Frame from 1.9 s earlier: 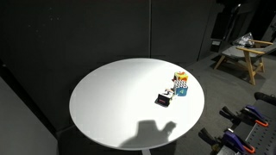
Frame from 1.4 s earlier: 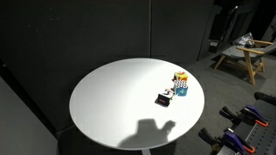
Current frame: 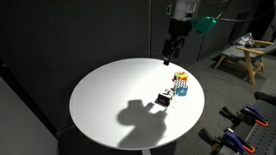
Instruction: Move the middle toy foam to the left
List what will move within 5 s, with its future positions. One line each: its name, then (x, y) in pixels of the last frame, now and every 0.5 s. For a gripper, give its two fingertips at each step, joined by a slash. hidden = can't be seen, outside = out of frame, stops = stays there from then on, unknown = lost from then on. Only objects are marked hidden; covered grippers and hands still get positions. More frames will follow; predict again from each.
gripper: (176, 58)/(167, 65) (167, 65)/(159, 71) (172, 71)/(164, 77) (175, 72)/(167, 79) (175, 72)/(167, 79) (179, 75)/(168, 80) (182, 75)/(169, 77) (184, 77)/(171, 78) (188, 80)/(175, 81) (186, 81)/(174, 82) (186, 82)/(173, 82)

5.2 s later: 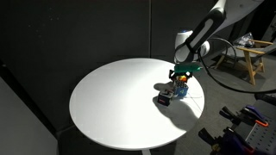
blue foam cube with black-and-white patterned top: (181, 88) (181, 89) (180, 89) (178, 86) (175, 82) (170, 84) (166, 86) (162, 89) (165, 98) (167, 104) (167, 105)
gripper: (186, 82)/(174, 83) (183, 83)/(176, 83) (180, 83)/(177, 83) (179, 80)/(177, 81) (176, 77)/(174, 77) (170, 75)/(168, 75) (164, 76)/(163, 77) (160, 83)/(159, 84) (163, 93)/(162, 95) (165, 99)/(165, 101) (165, 99)/(165, 101)

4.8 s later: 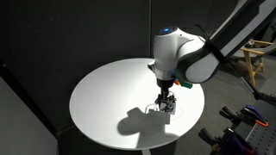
blue foam cube with black-and-white patterned top: (167, 105) (167, 105) (162, 106) (155, 107) (154, 116) (153, 125) (155, 128) stops
gripper: (165, 99)/(165, 101) (165, 99)/(165, 101) (160, 99)/(160, 101) (152, 101)/(153, 104) (150, 110)/(151, 113) (150, 119)/(152, 121) (150, 118)/(156, 127) (145, 113)/(155, 129) (146, 104)/(150, 121) (157, 92)/(155, 107) (167, 90)/(160, 101)

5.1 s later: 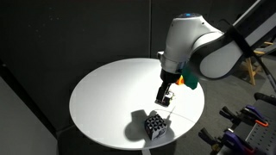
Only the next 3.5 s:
gripper: (167, 91)/(160, 102) (167, 91)/(160, 102) (171, 89)/(160, 97) (186, 86)/(172, 92) (199, 74)/(183, 78) (210, 61)/(193, 64) (223, 54)/(209, 58) (224, 54)/(210, 58)

